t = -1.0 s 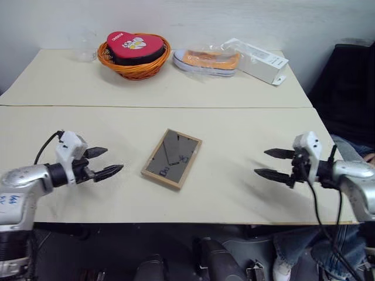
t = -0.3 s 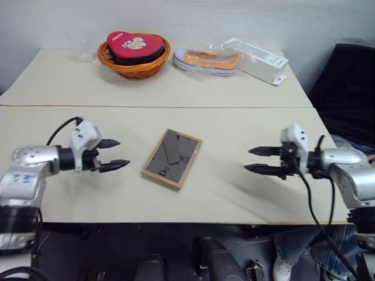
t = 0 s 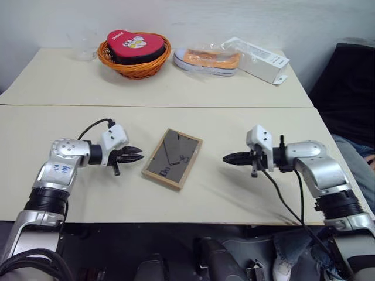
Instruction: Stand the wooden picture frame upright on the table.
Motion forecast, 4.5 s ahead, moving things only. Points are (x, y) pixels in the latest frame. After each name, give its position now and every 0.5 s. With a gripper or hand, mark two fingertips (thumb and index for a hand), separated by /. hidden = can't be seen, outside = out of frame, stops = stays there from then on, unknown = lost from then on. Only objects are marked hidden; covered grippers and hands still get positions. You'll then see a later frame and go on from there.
wooden picture frame: (172, 159) (189, 164) (189, 164) (185, 162) (185, 158) (185, 153) (180, 148) (182, 145) (180, 139) (179, 138)
left gripper: (142, 150)/(144, 156) (166, 174)/(166, 177) (167, 172)/(168, 171) (182, 175)/(185, 173) (180, 171)/(183, 169) (179, 168)/(183, 166) (174, 164)/(178, 162) (173, 160)/(176, 157) (173, 156)/(177, 153) (124, 145)/(135, 154)
right gripper: (223, 158)/(223, 160) (208, 156)/(208, 158) (212, 170)/(212, 171) (204, 169)/(204, 171) (206, 167)/(206, 173) (195, 137)/(190, 159) (199, 141)/(197, 168) (213, 120)/(213, 146) (195, 122)/(195, 133) (199, 124)/(197, 135)
human hand: (363, 158)/(367, 163) (366, 159)/(369, 164) (367, 159)/(370, 164) outside (362, 160)/(365, 164) (360, 160)/(363, 164) (360, 160)/(363, 165) (354, 157)/(356, 163) (352, 155)/(354, 162) (349, 153)/(352, 160)

